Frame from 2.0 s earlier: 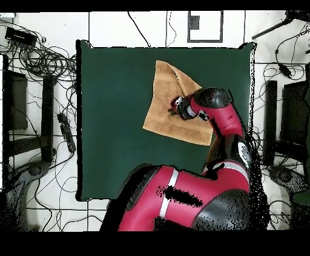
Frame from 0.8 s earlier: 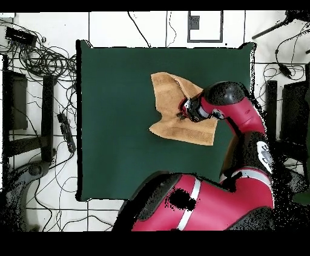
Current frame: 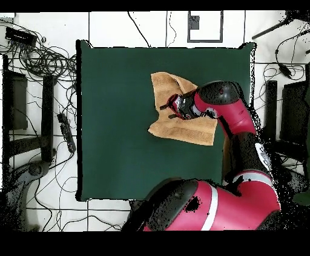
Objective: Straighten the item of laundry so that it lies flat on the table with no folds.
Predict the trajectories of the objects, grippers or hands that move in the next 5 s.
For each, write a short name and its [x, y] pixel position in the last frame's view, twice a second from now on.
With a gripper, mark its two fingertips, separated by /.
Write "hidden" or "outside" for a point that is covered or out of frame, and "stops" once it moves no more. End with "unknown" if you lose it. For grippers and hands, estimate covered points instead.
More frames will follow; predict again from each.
gripper: [163, 108]/[170, 115] [167, 108]/[173, 114] [166, 113]/[172, 119] [168, 112]/[175, 118] [163, 102]/[168, 109] [155, 100]/[159, 107] [148, 101]/[153, 108] [144, 108]/[149, 114] [144, 110]/[150, 116] [144, 112]/[150, 118] [146, 114]/[152, 119]

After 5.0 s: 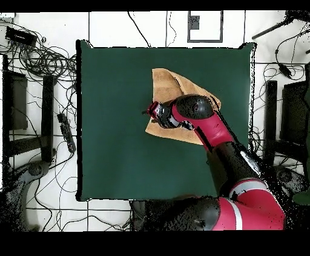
tan towel: [182, 109] [182, 109] [182, 109] [181, 109] [179, 109] [173, 110] [166, 114] [163, 115] stops
gripper: [146, 113]/[152, 119] [154, 119]/[161, 124] [155, 122]/[161, 128] [155, 119]/[160, 125] [150, 117]/[154, 124] [142, 117]/[146, 124] [130, 120]/[136, 126] [127, 123]/[133, 128] [127, 124]/[134, 129] [127, 125]/[134, 130] [127, 129]/[134, 134]

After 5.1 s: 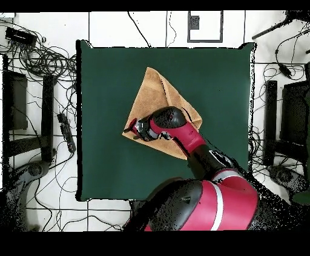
gripper: [127, 131]/[134, 136] [124, 144]/[132, 149] [134, 152]/[143, 156] [156, 148]/[166, 151] [181, 130]/[192, 134] [181, 113]/[191, 115] [171, 107]/[180, 108] [168, 107]/[177, 108] [166, 100]/[174, 100] [165, 91]/[173, 91] [171, 87]/[179, 88]

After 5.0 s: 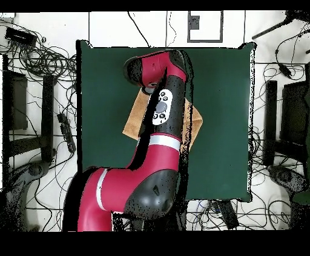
tan towel: [163, 116] [163, 116] [163, 116] [163, 116] [164, 116] [166, 117] [170, 117] [176, 117] stops
gripper: [171, 87]/[179, 88] [174, 88]/[182, 89] [175, 92]/[183, 93] [176, 95]/[184, 97] [180, 94]/[188, 96] [188, 96]/[196, 97] [197, 99]/[205, 100] [205, 100]/[212, 101] [218, 99]/[226, 99] [224, 89]/[232, 89] [213, 93]/[222, 95]

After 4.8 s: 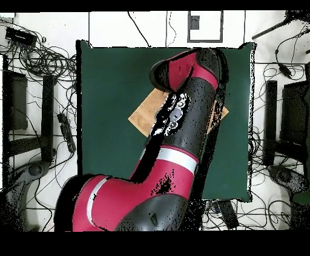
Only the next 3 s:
gripper: [217, 91]/[226, 93] [204, 98]/[213, 102] [192, 106]/[200, 110] [183, 109]/[191, 113] [180, 104]/[188, 108] [179, 96]/[187, 100] [178, 92]/[186, 96]

